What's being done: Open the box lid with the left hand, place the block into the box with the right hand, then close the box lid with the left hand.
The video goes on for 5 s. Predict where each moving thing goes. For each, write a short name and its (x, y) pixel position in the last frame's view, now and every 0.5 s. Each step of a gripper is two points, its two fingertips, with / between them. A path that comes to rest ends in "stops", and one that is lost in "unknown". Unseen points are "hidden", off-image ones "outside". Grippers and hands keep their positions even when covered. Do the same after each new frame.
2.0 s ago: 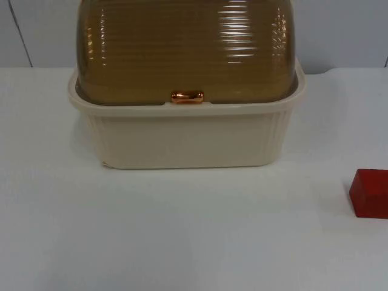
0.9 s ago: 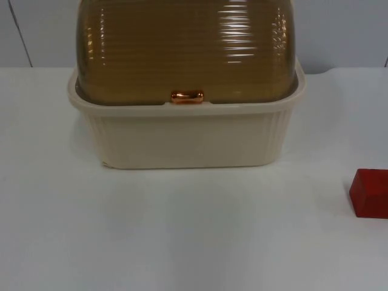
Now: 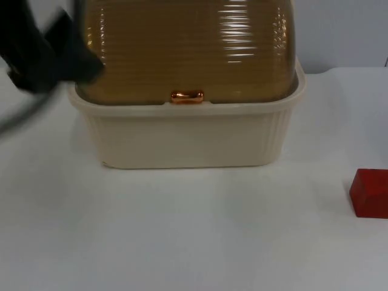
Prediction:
amber translucent box lid: (186, 47) (186, 47) (186, 47) (186, 47) (186, 47) (186, 47) (186, 47) (186, 44) (186, 40) (186, 32) (186, 13)
robot's left gripper: (52, 15)/(95, 84) (177, 54)/(190, 129) (183, 74)/(198, 140) (181, 84)/(194, 138) (189, 113)/(190, 113) (176, 111)/(176, 111) (186, 111)/(186, 111) (180, 112)/(180, 112) (175, 104)/(175, 104) (177, 86)/(177, 86) (188, 12)/(188, 12)

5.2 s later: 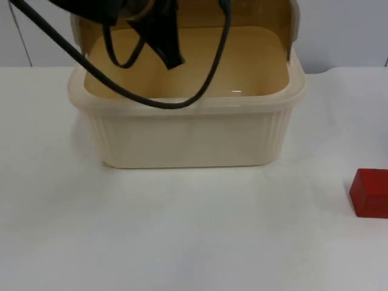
red block: (374, 193) (374, 193) (374, 193) (374, 193) (374, 193) (374, 193) (374, 193) (374, 193) (374, 193) (375, 193) (380, 180)
robot's left gripper: (165, 10)/(165, 10) outside outside outside outside outside outside outside outside outside outside
robot's right gripper: outside outside outside outside outside outside outside outside (383, 153)/outside (354, 183)/outside (371, 193)/outside

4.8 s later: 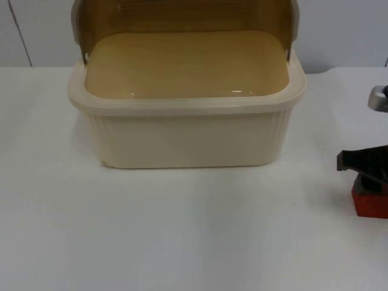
red block: (375, 193) (387, 159) hidden hidden (228, 35) (218, 52) (206, 73) (193, 93) (191, 98) stops
robot's right gripper: (364, 192)/outside outside outside outside (230, 26)/(256, 14) (209, 58)/(233, 47) (216, 65)/(241, 55) (205, 60)/(251, 44) (205, 32)/(261, 10) outside outside

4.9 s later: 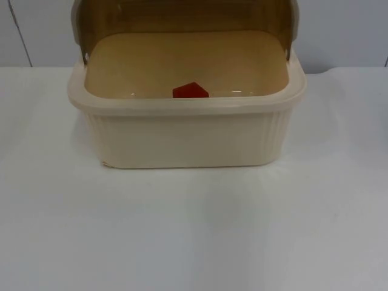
robot's left gripper: outside outside outside outside outside outside outside outside outside outside (182, 32)/(182, 32)

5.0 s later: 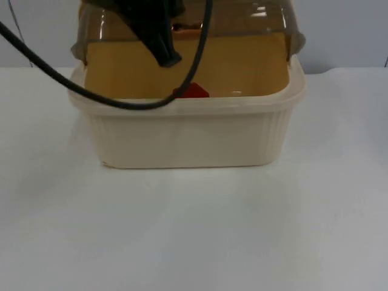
amber translucent box lid: (187, 13) (186, 30) (186, 47) stops
robot's left gripper: (182, 32)/(182, 32) (195, 92)/(195, 92) outside outside outside outside outside outside outside outside outside

